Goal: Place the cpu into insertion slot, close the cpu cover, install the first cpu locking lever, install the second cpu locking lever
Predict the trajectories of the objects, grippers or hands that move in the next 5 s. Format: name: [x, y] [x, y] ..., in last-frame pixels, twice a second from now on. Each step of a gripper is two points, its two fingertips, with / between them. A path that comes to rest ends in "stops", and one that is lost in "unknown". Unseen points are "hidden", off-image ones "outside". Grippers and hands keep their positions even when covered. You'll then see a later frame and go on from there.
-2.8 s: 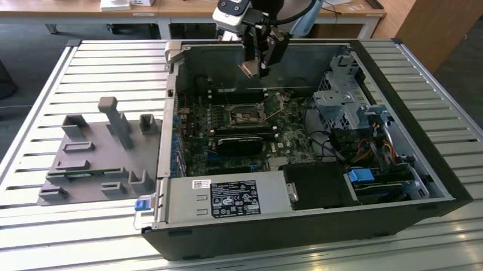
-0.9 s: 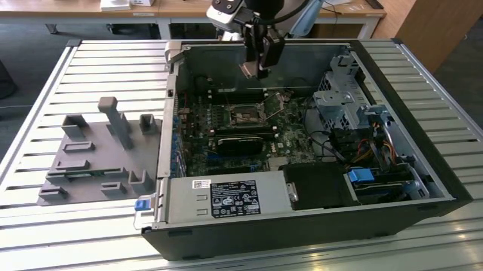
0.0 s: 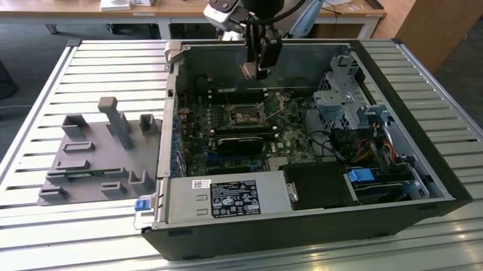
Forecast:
silver square CPU chip: [254, 70] [255, 71] [255, 71] [255, 72] [255, 73] [255, 74] [254, 75] [254, 78] [254, 81] [253, 84] [253, 85]
gripper: [259, 90]/[252, 75] [259, 91]/[253, 76] [258, 92]/[253, 77] [258, 92]/[254, 77] [257, 93]/[254, 78] [256, 94]/[253, 79] [255, 95]/[253, 80] [255, 98]/[252, 83] [255, 100]/[252, 86] [254, 103]/[251, 88] [254, 105]/[251, 90]

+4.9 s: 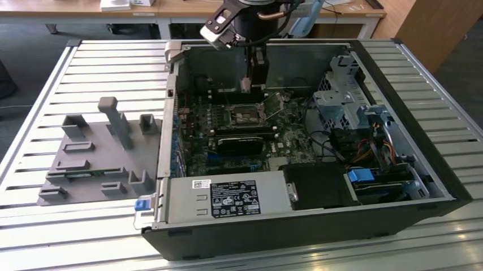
silver square CPU chip: [253, 85] [253, 87] [253, 88] [253, 90] [253, 91] [253, 92] [252, 93] [252, 94] stops
gripper: [254, 104]/[251, 90] [254, 106]/[251, 92] [254, 107]/[251, 93] [254, 108]/[251, 93] [255, 108]/[251, 94] [254, 110]/[250, 96] [254, 111]/[250, 97] [254, 112]/[250, 98] [253, 113]/[249, 99] stops

